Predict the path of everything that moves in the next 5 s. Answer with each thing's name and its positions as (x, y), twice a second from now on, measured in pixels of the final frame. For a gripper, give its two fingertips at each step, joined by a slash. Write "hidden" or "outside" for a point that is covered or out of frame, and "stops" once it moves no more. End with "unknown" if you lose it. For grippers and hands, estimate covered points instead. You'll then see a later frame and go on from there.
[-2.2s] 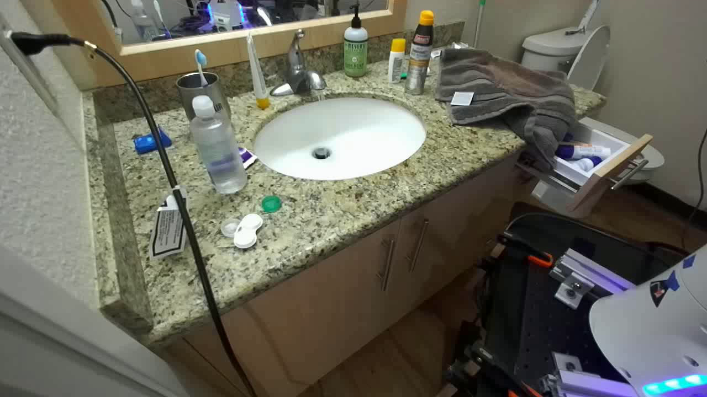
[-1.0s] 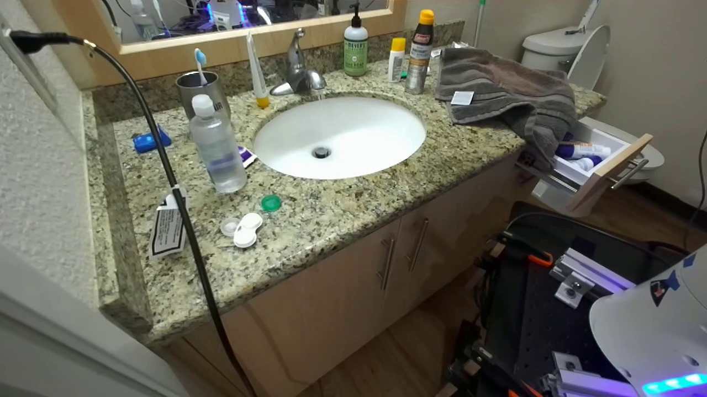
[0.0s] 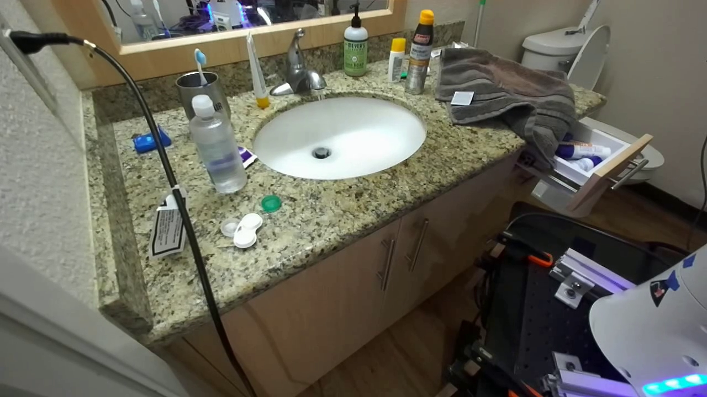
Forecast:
gripper: outside (364, 11)/(323, 9) (344, 18)/(305, 11) (336, 27)/(305, 13) (332, 28)/(302, 13) (326, 38)/(299, 23) (329, 43)/(302, 29) (351, 55)/(325, 51) (364, 67)/(339, 68) (345, 28)/(320, 20) (340, 33)/(313, 26)

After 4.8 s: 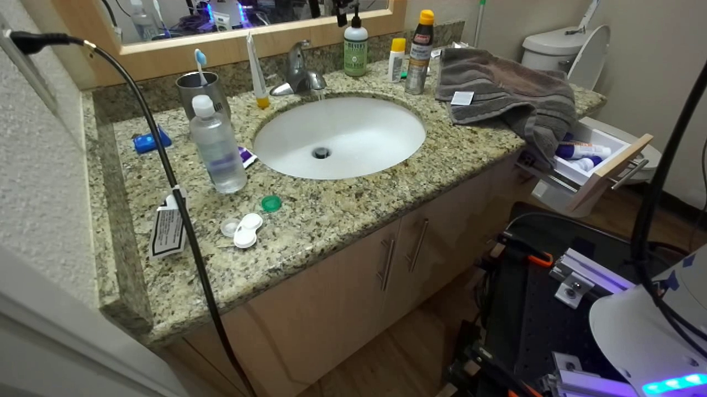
gripper: (343, 25)/(317, 17) (334, 37)/(306, 31) (338, 42)/(310, 39) (340, 42)/(312, 38) (352, 59)/(329, 53) (334, 40)/(306, 34) (332, 36)/(299, 34) (339, 43)/(309, 39) (350, 52)/(321, 53) (345, 49)/(315, 49) (346, 45)/(314, 48)

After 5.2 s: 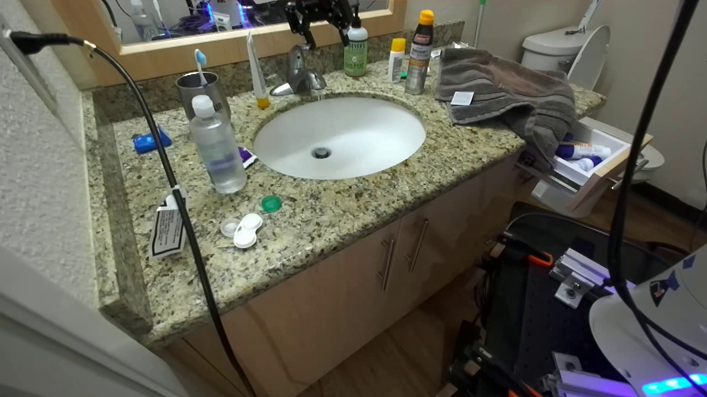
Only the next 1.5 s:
gripper: (346, 44)/(314, 47) (348, 47)/(317, 54) (354, 48)/(323, 58) (337, 21)/(305, 19)

